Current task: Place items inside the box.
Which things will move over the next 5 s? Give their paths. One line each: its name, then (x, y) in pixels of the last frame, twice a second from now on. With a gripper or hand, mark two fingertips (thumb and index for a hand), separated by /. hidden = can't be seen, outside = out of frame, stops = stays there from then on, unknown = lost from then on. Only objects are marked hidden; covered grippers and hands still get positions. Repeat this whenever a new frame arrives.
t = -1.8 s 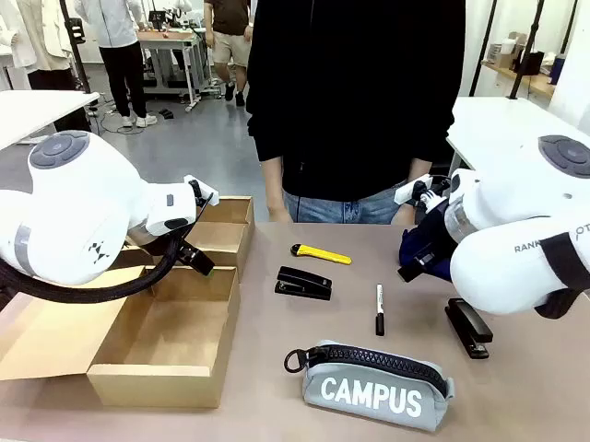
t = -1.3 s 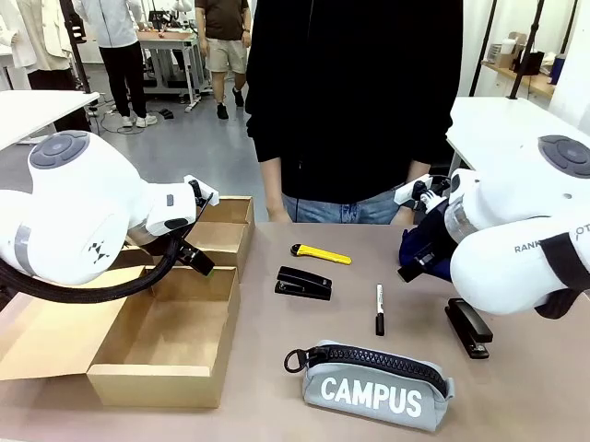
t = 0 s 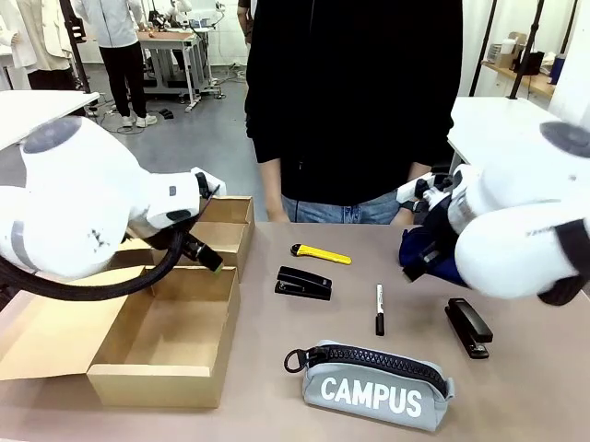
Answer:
gray CAMPUS pencil case: (374, 386) (374, 386) (374, 386) (374, 386) (374, 386) (374, 386) (374, 386) (362, 355) (293, 232) (216, 218) (185, 222)
hand on the left: (289, 230)/(281, 242) (290, 230)/(282, 242) (291, 230)/(283, 242) (293, 226)/(286, 239) (295, 222)/(289, 236) (312, 286)/(322, 304) (329, 350)/(356, 372) (323, 324)/(327, 338) (288, 200)/(277, 212) (222, 200)/(200, 194) (196, 208)/(176, 199)
hand on the right: (390, 228)/(396, 241) (390, 228)/(397, 241) (391, 228)/(397, 241) (391, 228)/(397, 241) (391, 228)/(397, 241) (396, 227)/(402, 240) (401, 227)/(407, 239) (404, 226)/(410, 239) (395, 229)/(402, 242) (391, 229)/(397, 242) (387, 229)/(394, 242)
robot's left gripper: (219, 268)/(190, 247) (164, 213)/(133, 211) outside outside outside outside stops
robot's right gripper: (440, 254)/(408, 274) (531, 204)/(498, 187) outside outside outside outside outside outside (587, 244)/(588, 229) (506, 244)/(492, 243) (491, 223)/(480, 238)

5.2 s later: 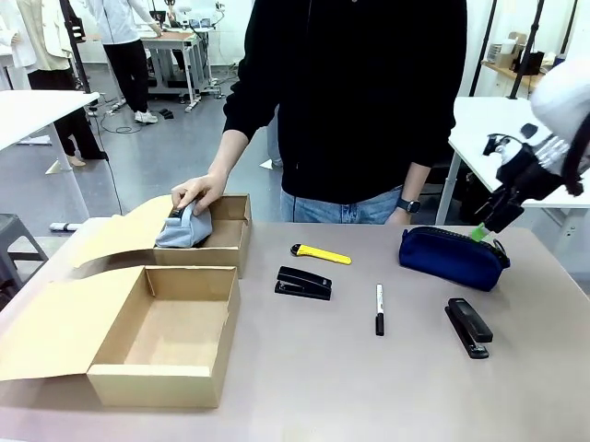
gray CAMPUS pencil case: (184, 227) (193, 235) (195, 233) stops
navy blue pencil case: (453, 258) (453, 258) (453, 258) (453, 262) (454, 262) (468, 246) (511, 258) (513, 267) (523, 248) (558, 212) (584, 188)
yellow utility knife: (321, 254) (321, 254) (321, 254) (321, 254) (321, 254) (321, 254) (321, 254) (321, 254) (321, 253) (320, 252) (318, 241)
hand on the left: (195, 214)/(180, 207) (203, 226)/(185, 236) (197, 233)/(180, 242) (222, 193)/(195, 200) (258, 219)/(251, 231) (265, 224)/(256, 237) (262, 224)/(254, 237) (278, 218)/(272, 228) (292, 220)/(290, 230) (297, 232)/(298, 243) (296, 235)/(307, 248)
hand on the right: (386, 228)/(393, 241) (384, 227)/(391, 240) (381, 227)/(387, 240) (374, 227)/(381, 240) (365, 226)/(372, 239) (369, 224)/(375, 238) (369, 224)/(376, 238) (371, 225)/(378, 239) (378, 226)/(385, 240) (388, 227)/(394, 240) (395, 227)/(401, 240)
robot's right gripper: (478, 220)/(472, 238) (454, 245)/(453, 265) (444, 257)/(443, 271) (444, 259)/(444, 270) (446, 262)/(446, 263) (460, 242)/(460, 243) (512, 258)/(513, 262) (511, 262)/(513, 265) (405, 275)/(404, 277) (551, 197)/(548, 197) outside

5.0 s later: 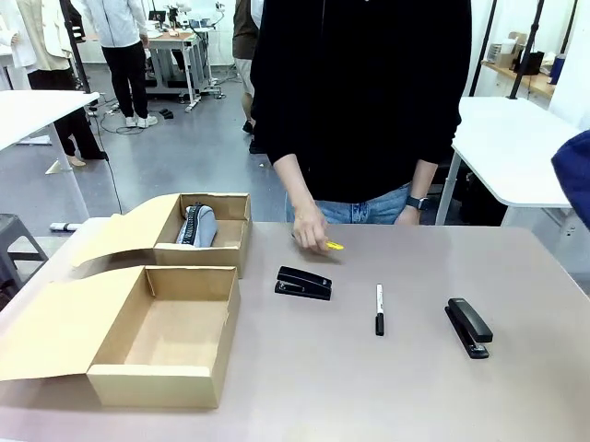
navy blue pencil case: (584, 188) (513, 221) (326, 273) (294, 273) (198, 263) (171, 295) (159, 305) (165, 322) (176, 326) stops
yellow utility knife: (318, 241) (243, 200) (221, 232) (222, 237) hidden hidden hidden hidden hidden hidden hidden
hand on the left: (296, 235)/(307, 248) (245, 199)/(238, 209) (228, 231)/(217, 236) (228, 233)/(217, 244) outside outside outside outside outside outside outside
hand on the right: (395, 227)/(401, 240) (396, 228)/(403, 241) outside outside outside outside outside outside outside (429, 256)/(442, 269) (445, 300)/(471, 318)
robot's right gripper: outside (509, 211)/(505, 210) (283, 267)/(279, 268) (287, 266)/(283, 267) (196, 254)/(191, 253) (172, 285)/(167, 284) (161, 293)/(156, 292) (169, 310)/(164, 309) (183, 324)/(179, 323) (194, 321)/(161, 318) (196, 320)/(157, 316)

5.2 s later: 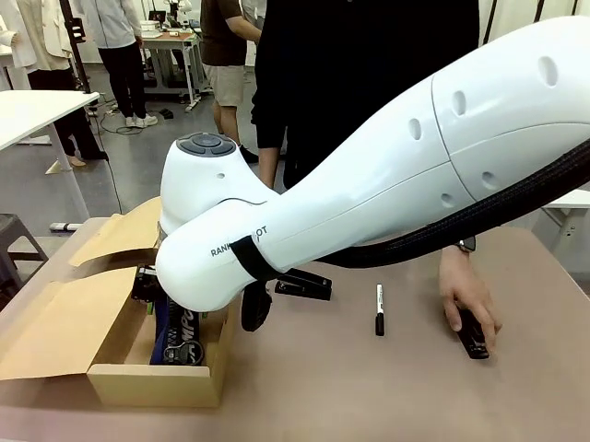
black stapler: (468, 328) (460, 309) (412, 238) (363, 193) hidden (230, 222) (232, 231) stops
hand on the left: outside outside outside outside (287, 189)/(271, 200) (238, 222)/(220, 229) (246, 227)/(230, 236) (262, 222)/(253, 234) (258, 224)/(249, 236) (254, 226)/(245, 238) (264, 226)/(256, 238)
hand on the right: (456, 329)/(490, 350) (457, 310)/(482, 334) (410, 237)/(426, 255) (364, 189)/(368, 203) outside outside (384, 225)/(390, 239) (366, 225)/(373, 239) (364, 228)/(371, 241) (366, 229)/(372, 241) (364, 224)/(371, 236)
robot's right gripper: (201, 315)/(152, 310) (205, 298)/(153, 298) (200, 300)/(145, 303) (227, 307)/(165, 320) (331, 316)/(275, 329) (360, 281)/(310, 272) (526, 224)/(512, 173) (567, 287)/(570, 235) (574, 280)/(580, 226) (575, 282)/(582, 228) (521, 281)/(504, 245)

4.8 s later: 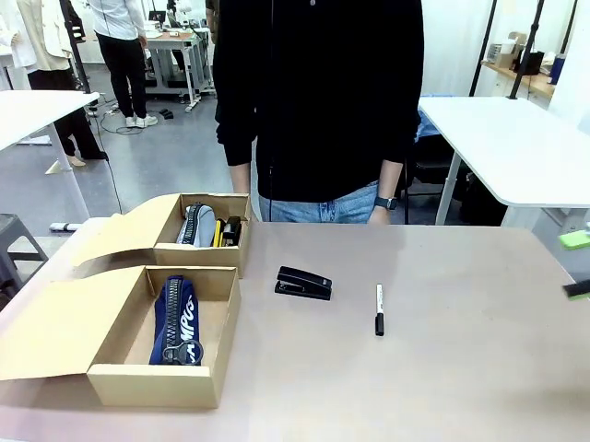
black and white marker: (380, 310) (380, 310) (380, 310) (379, 306) (377, 295) (348, 248) (312, 193) (237, 179) (215, 206) (215, 223) (217, 237)
hand on the left: (256, 226)/(248, 238) (277, 226)/(267, 239) (280, 223)/(271, 236) (279, 221)/(270, 235) (279, 220)/(269, 234) (291, 203)/(285, 219) (306, 181)/(304, 201) (240, 180)/(233, 192) (219, 206)/(212, 217) (219, 224)/(212, 233) (221, 239)/(213, 244)
hand on the right: (367, 227)/(373, 240) (359, 219)/(367, 229) (353, 243)/(357, 262) (362, 288)/(367, 309) (369, 287)/(369, 309) (343, 243)/(345, 261) (308, 188)/(316, 202) (332, 189)/(336, 203) (373, 220)/(380, 233) (385, 227)/(392, 240) (390, 228)/(396, 241)
robot's right gripper: (567, 291)/(564, 241) (452, 256)/(425, 238) (445, 248)/(417, 238) outside outside (566, 217)/(543, 197) (397, 240)/(382, 248) (391, 241)/(380, 256) (347, 244)/(338, 271) (313, 267)/(308, 294) (307, 278)/(301, 303)

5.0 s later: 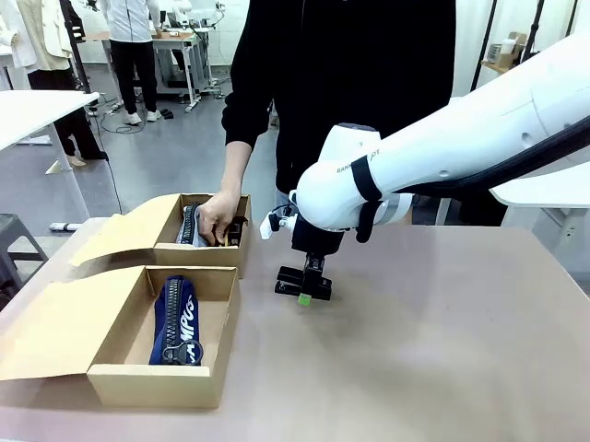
black stapler: (303, 284) (303, 284) (303, 286) (302, 290) (317, 284) (334, 279) (356, 280) (386, 291) (416, 301) (423, 305) (423, 306)
cardboard box with lid: (176, 232) (176, 232) (176, 232) (176, 232) (176, 232) (176, 232) (177, 229) (181, 222) (185, 215) (196, 221) (202, 229)
hand on the left: (221, 239)/(213, 244) (232, 198)/(223, 207) (247, 198)/(238, 209) (265, 226)/(256, 238) (255, 219)/(246, 231) (247, 211)/(237, 224) (230, 192)/(220, 207) (197, 155)/(190, 175) (165, 118)/(159, 143) (202, 140)/(189, 156) (239, 180)/(223, 186)
hand on the right: (390, 228)/(396, 241) (384, 228)/(390, 241) (378, 228)/(384, 241) (371, 228)/(377, 241) (340, 214)/(346, 227) (300, 195)/(306, 210) (252, 179)/(254, 198) (192, 165)/(184, 194) (131, 152)/(114, 190) (179, 178)/(166, 211) (224, 215)/(223, 236)
robot's right gripper: (307, 278)/(301, 303) (308, 289)/(305, 300) (309, 289)/(306, 300) (310, 291)/(308, 299) (355, 267)/(346, 273) (380, 284)/(369, 289) (309, 278)/(295, 280) (361, 270)/(344, 266) (430, 313)/(414, 305) stops

